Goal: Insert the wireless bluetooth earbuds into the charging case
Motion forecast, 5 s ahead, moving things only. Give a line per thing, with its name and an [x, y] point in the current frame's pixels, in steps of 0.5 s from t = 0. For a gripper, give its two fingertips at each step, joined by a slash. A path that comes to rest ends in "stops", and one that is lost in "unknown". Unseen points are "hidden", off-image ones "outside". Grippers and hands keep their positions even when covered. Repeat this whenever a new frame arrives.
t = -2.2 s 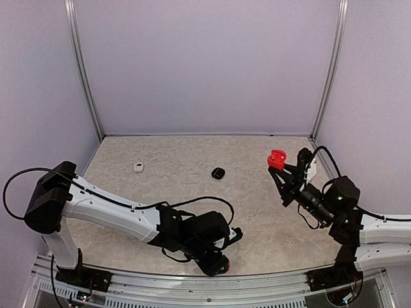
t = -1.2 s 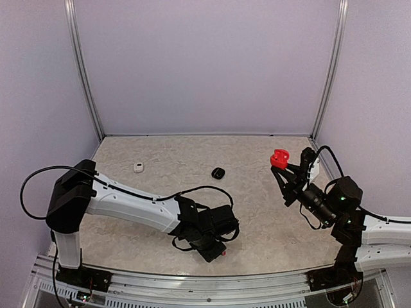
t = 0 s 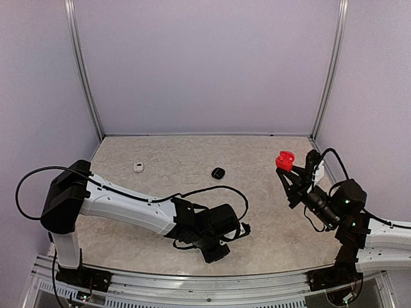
robot's left gripper: [220, 246]/[224, 255] [221, 245]/[225, 255] [208, 236]/[214, 246] [208, 235]/[213, 246] [212, 231]/[214, 242] [214, 236]/[214, 247] [217, 236]/[217, 245] [218, 236]/[218, 242] [215, 234]/[215, 244] [217, 232]/[217, 243] [222, 230]/[223, 238]

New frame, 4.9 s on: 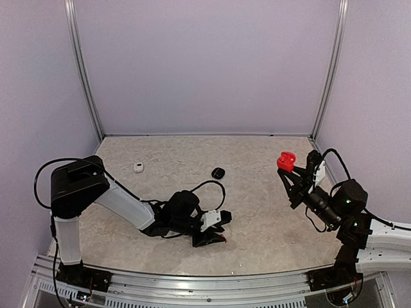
red charging case: [286, 162] [286, 162] [286, 162] [287, 162] [287, 162] [287, 162] [287, 162] [288, 162] [270, 177] [249, 194] [240, 200]
red earbud: [222, 237] [223, 233] [229, 232] [229, 232] hidden [230, 229] [228, 227] [223, 225] [221, 206] [221, 198] [228, 201]
robot's left gripper: [222, 231]/[223, 240] [222, 226]/[225, 236] [228, 226]/[230, 237] [232, 225]/[233, 235] [226, 225]/[228, 235] [226, 224]/[227, 234] [227, 224]/[228, 230] [221, 225]/[221, 229] [216, 200]/[218, 205] [215, 195]/[217, 200] [222, 199]/[223, 204]
robot's right gripper: [280, 169]/[285, 166] [280, 169]/[285, 166] [280, 169]/[285, 166] [280, 169]/[285, 166] [281, 169]/[286, 166] [281, 169]/[286, 166] [281, 168]/[286, 165] [282, 169]/[286, 166] [265, 186]/[269, 182] [247, 204]/[250, 198] [238, 210]/[240, 204]

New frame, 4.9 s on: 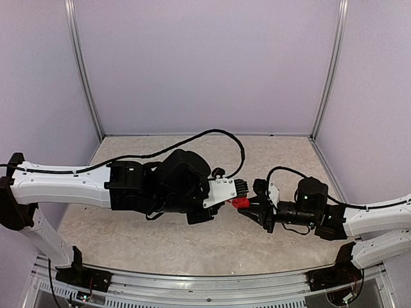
red charging case: [240, 200] [238, 202] hidden hidden hidden hidden hidden [234, 207] hidden hidden hidden
robot's left gripper: [221, 199]/[222, 204] [226, 200]/[227, 206] [226, 203]/[227, 208] [226, 207]/[227, 213] [226, 211]/[227, 216] [227, 207]/[227, 212] [226, 205]/[226, 211] [225, 204]/[226, 209] [224, 206]/[225, 211] [225, 208]/[225, 213] [226, 211]/[226, 216]
robot's right gripper: [239, 210]/[241, 204] [236, 213]/[238, 207] [235, 215]/[237, 209] [235, 216]/[237, 210] [234, 216]/[236, 210] [234, 216]/[236, 210] [234, 216]/[236, 210] [233, 218]/[235, 212] stops

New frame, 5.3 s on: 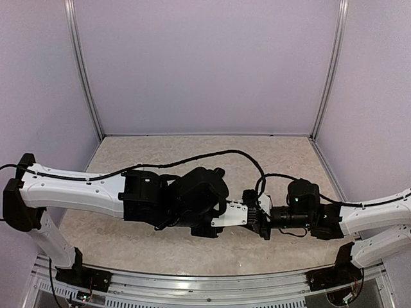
red charging case: hidden [234, 210] hidden [234, 211] [233, 214] [233, 215] stops
robot's left gripper: [227, 213]/[227, 218] [229, 212]/[229, 221] [225, 196]/[226, 218] [199, 164]/[211, 205] [218, 184]/[224, 224] [225, 190]/[231, 224] [232, 195]/[238, 224] [235, 193]/[239, 224] [236, 188]/[240, 226] [229, 186]/[232, 224] [225, 184]/[230, 218]
robot's right gripper: [233, 221]/[234, 215] [231, 221]/[233, 215] [232, 219]/[233, 213] [234, 221]/[234, 214] [233, 227]/[233, 220] [233, 228]/[232, 221] [231, 231]/[230, 224] [231, 231]/[231, 223] [232, 229]/[232, 222] [231, 228]/[230, 221] [231, 233]/[230, 225]

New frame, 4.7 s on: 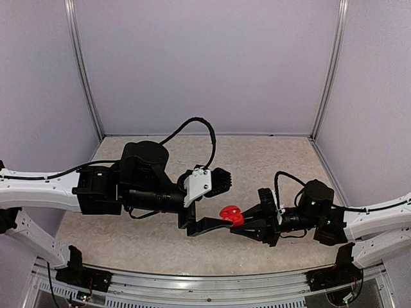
robot's left gripper: [227, 186]/[231, 223] [226, 185]/[230, 219] [218, 189]/[219, 228] [224, 195]/[225, 231] [227, 197]/[228, 230] [230, 196]/[231, 228] [230, 196]/[231, 226] [229, 195]/[232, 224] [231, 191]/[236, 216] [231, 186]/[237, 216] [226, 193]/[230, 223]

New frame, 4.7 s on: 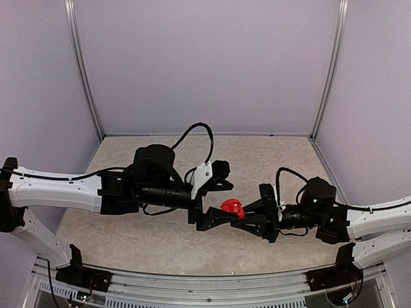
red charging case: [232, 209] [234, 208] [235, 206] [235, 199] [235, 198] [234, 202] [233, 213] [233, 214] [236, 203] [237, 196] [239, 194]
red earbud: hidden hidden [232, 209] hidden hidden hidden [229, 221] [229, 216] [231, 204] [234, 197] hidden
robot's left gripper: [231, 187]/[236, 216] [219, 190]/[223, 223] [224, 184]/[228, 211] [228, 183]/[232, 195] [232, 188]/[235, 197] [234, 195]/[235, 200] [234, 208]/[234, 211] [235, 214]/[234, 223] [223, 186]/[225, 199] [231, 183]/[235, 191] [234, 188]/[238, 194]
robot's right gripper: [231, 223]/[231, 216] [234, 223]/[234, 215] [234, 219]/[234, 212] [233, 209]/[235, 203] [232, 209]/[234, 203] [231, 213]/[233, 207] [232, 223]/[232, 216] [232, 230]/[232, 223] [233, 213]/[235, 206] [235, 206]/[238, 199] [236, 205]/[239, 198]

